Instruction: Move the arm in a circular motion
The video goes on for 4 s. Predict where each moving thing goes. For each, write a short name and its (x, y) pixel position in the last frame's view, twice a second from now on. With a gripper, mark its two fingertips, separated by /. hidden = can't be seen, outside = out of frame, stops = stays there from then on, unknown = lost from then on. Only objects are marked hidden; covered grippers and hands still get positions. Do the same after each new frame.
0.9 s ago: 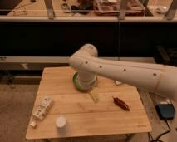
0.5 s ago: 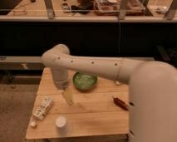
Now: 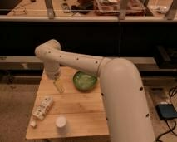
robot's right gripper: (59, 93)/(49, 81) (88, 79)/(77, 68) (104, 79)/(93, 67) (95, 83)/(84, 68) (72, 103)/(60, 87) (64, 92)/(51, 79) (79, 85)/(66, 73) (99, 84)/(86, 72) (102, 101)/(89, 84)

